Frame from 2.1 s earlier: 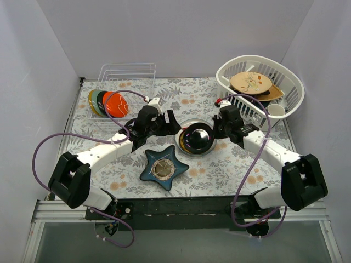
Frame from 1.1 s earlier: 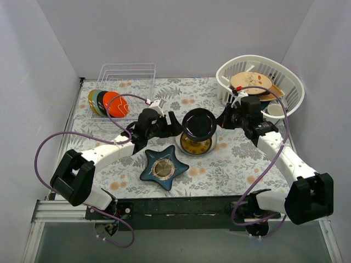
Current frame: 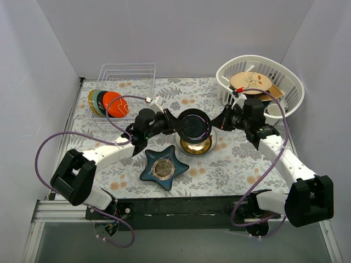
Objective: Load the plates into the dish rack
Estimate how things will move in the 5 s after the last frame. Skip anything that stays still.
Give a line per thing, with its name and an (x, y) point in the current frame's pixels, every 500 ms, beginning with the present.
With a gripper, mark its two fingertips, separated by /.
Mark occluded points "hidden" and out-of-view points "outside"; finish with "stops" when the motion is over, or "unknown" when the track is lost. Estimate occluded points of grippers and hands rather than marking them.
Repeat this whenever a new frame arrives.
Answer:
black plate: (194, 125) (194, 126) (193, 122) (192, 119) (192, 118) (195, 118) (196, 119) (195, 120) (200, 117) (213, 107) (218, 92)
robot's left gripper: (184, 124)/(186, 124) (185, 125)/(186, 124) (187, 121)/(188, 121) (181, 115)/(182, 115) (183, 116)/(184, 116) (187, 116)/(188, 116) (188, 116)/(189, 116) (186, 117)/(190, 116) (180, 109)/(189, 108) (173, 103)/(186, 100) (173, 102)/(186, 99)
robot's right gripper: (210, 122)/(210, 122) (208, 122)/(211, 122) (206, 120)/(211, 120) (207, 119)/(212, 119) (205, 120)/(209, 119) (203, 120)/(205, 119) (204, 120)/(204, 120) (203, 120)/(203, 120) (209, 117)/(209, 117) (223, 108)/(223, 108) (229, 91)/(229, 91)

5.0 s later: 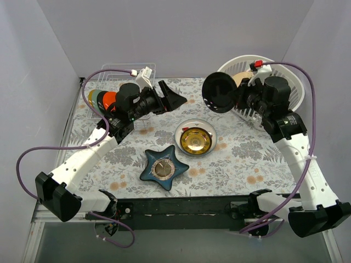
black plate: (220, 93) (191, 79) (182, 78) (185, 87) (186, 95) (178, 91) (169, 93) (170, 92) (170, 90) (168, 87) (167, 85)
robot's left gripper: (173, 102)/(186, 99) (169, 102)/(183, 98) (137, 89)/(152, 81) (150, 89)/(160, 77) (149, 86)/(154, 72) (155, 83)/(159, 68) (157, 83)/(161, 68) (159, 85)/(163, 72) (161, 86)/(164, 76) (162, 83)/(163, 81) (163, 82)/(163, 80)
robot's right gripper: (229, 93)/(229, 93) (198, 74)/(198, 74) (194, 76)/(194, 76) (200, 101)/(200, 101) (192, 100)/(192, 99) (188, 94)/(189, 94) (176, 97)/(176, 97) (175, 95)/(175, 94) (177, 92)/(178, 92) (171, 91)/(171, 91) (166, 97)/(180, 87)

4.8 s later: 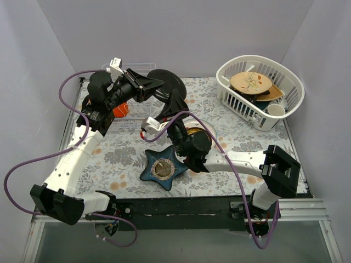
black plate: (167, 85) (166, 82) (146, 73) (114, 71) (112, 86) (114, 96) (117, 101) (120, 103) stops
robot's left gripper: (163, 83)/(163, 81) (165, 81)/(165, 79) (143, 69)/(144, 67) (113, 68)/(115, 68) (110, 87)/(111, 87) (112, 94)/(113, 94) (119, 100)/(120, 100) (120, 103)/(121, 102) (116, 106)/(124, 103) (107, 101)/(118, 96) (104, 80)/(117, 76)
robot's right gripper: (170, 92)/(173, 89) (167, 100)/(186, 89) (166, 114)/(188, 98) (178, 117)/(199, 103) (183, 120)/(203, 107) (186, 125)/(205, 114) (188, 124)/(207, 113) (189, 124)/(209, 113) (190, 124)/(210, 113) (191, 126)/(210, 115) (199, 122)/(218, 114)

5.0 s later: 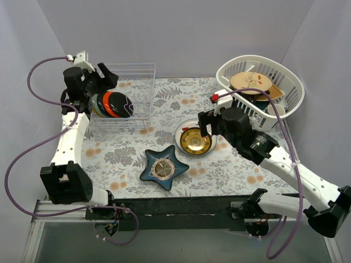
yellow patterned plate: (196, 141) (196, 141) (196, 141) (196, 141) (196, 141) (195, 141) (194, 140) (196, 131) (203, 111) (203, 91) (188, 82)
robot's left gripper: (104, 80)/(117, 76) (162, 108)/(175, 110) (173, 126)/(187, 127) (173, 126)/(187, 127) (172, 127)/(186, 127) (170, 126)/(185, 126) (168, 126)/(182, 126) (170, 126)/(186, 125) (178, 99)/(196, 95) (150, 79)/(166, 69) (141, 73)/(152, 60)
robot's right gripper: (199, 122)/(218, 114) (203, 120)/(215, 118) (200, 136)/(209, 135) (204, 133)/(213, 133) (205, 139)/(213, 140) (205, 140)/(212, 141) (207, 140)/(207, 140) (210, 133)/(210, 133) (224, 108)/(224, 108) (218, 83)/(218, 83) (200, 84)/(200, 84)

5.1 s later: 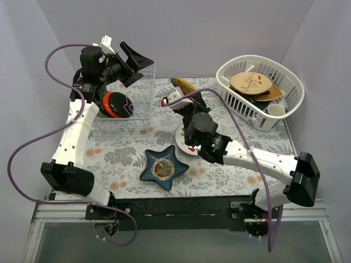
yellow patterned plate: (185, 88) (182, 94) (180, 99) (179, 102) (181, 105) (180, 102) (171, 96) (155, 90) (140, 85) (130, 86) (125, 91)
robot's left gripper: (143, 75)/(153, 61) (152, 92)/(161, 79) (164, 99)/(172, 89) (168, 96)/(171, 91) (172, 98)/(174, 94) (174, 92)/(174, 91) (173, 89)/(173, 88) (167, 86)/(168, 85) (144, 82)/(145, 81) (129, 82)/(130, 81) (119, 87)/(120, 86)
robot's right gripper: (198, 90)/(198, 90) (190, 97)/(190, 97) (180, 105)/(180, 105) (180, 108)/(180, 108) (182, 115)/(183, 114) (182, 122)/(187, 118) (180, 130)/(190, 124) (198, 115)/(217, 109) (204, 66)/(225, 63) (200, 97)/(216, 92) (200, 108)/(215, 104)

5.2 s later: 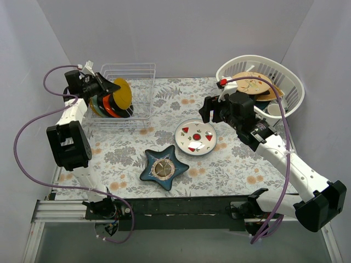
yellow patterned plate: (122, 94) (123, 97) (122, 98) (118, 95) (115, 95) (116, 94) (118, 94) (123, 99) (123, 98) (121, 95) (119, 93)
robot's left gripper: (119, 87)/(120, 87) (121, 91)/(122, 91) (118, 91)/(118, 91) (112, 89)/(113, 88) (111, 90)/(112, 90) (111, 89)/(112, 88) (114, 87)/(115, 87) (120, 94)/(121, 94) (120, 91)/(120, 90) (118, 88)/(118, 88) (115, 87)/(116, 87)

